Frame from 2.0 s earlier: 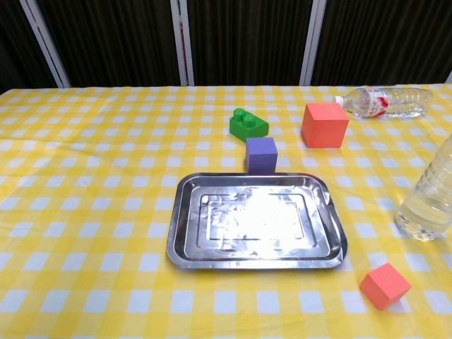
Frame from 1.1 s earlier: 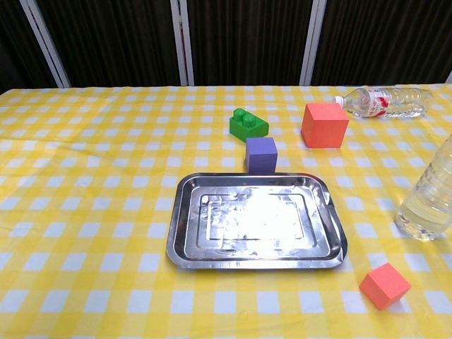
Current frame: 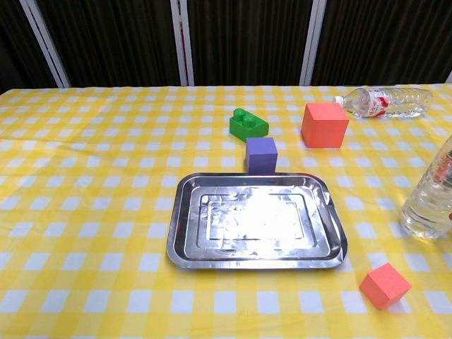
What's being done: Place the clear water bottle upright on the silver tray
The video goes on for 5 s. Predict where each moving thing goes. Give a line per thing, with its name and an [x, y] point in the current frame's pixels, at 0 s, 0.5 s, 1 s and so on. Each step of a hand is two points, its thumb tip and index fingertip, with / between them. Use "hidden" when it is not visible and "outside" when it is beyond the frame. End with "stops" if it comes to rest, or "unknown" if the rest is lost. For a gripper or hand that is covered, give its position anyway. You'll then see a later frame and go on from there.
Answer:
clear water bottle with white cap: [451, 174] [450, 145] [362, 136] [309, 101] [314, 4] [344, 139] [369, 93] [395, 25] [374, 143] [339, 115] [281, 121]
five-fingered robot hand: [449, 217]/[436, 177] [444, 194]/[431, 156] [346, 210]/[330, 166] [295, 175]/[286, 135] [314, 64]/[301, 16] [342, 209]/[328, 162] [367, 167]/[343, 124] [408, 80]/[369, 39] [377, 222]/[347, 178] [323, 188]/[304, 140] [270, 199]/[255, 151]

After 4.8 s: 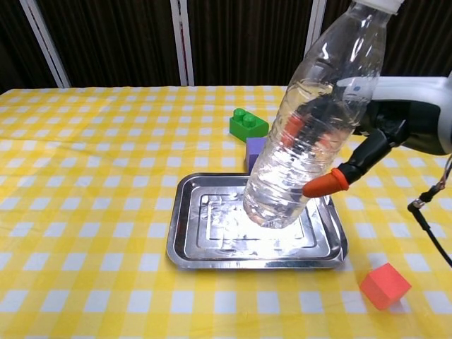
clear water bottle with white cap: [317, 117] [227, 127] [355, 103] [410, 98] [343, 116] [332, 121] [399, 130] [328, 155] [292, 155] [295, 157] [300, 167]
five-fingered robot hand: [302, 191]/[285, 144] [222, 211]/[210, 161] [353, 167]/[337, 126] [406, 156]/[385, 118] [335, 188]/[314, 145] [325, 195]/[309, 153] [389, 196]/[370, 156] [318, 223]/[303, 179] [284, 217]/[277, 174] [289, 212]/[285, 172] [295, 218]/[291, 180]

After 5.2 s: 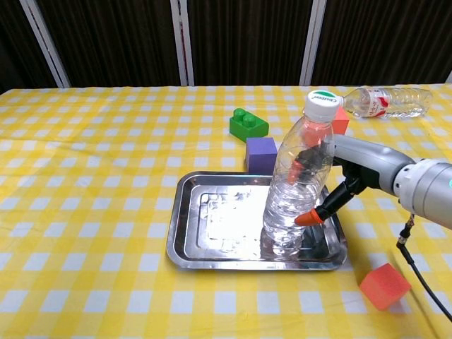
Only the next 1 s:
five-fingered robot hand: [295, 222]/[291, 183] [327, 219]/[314, 157] outside

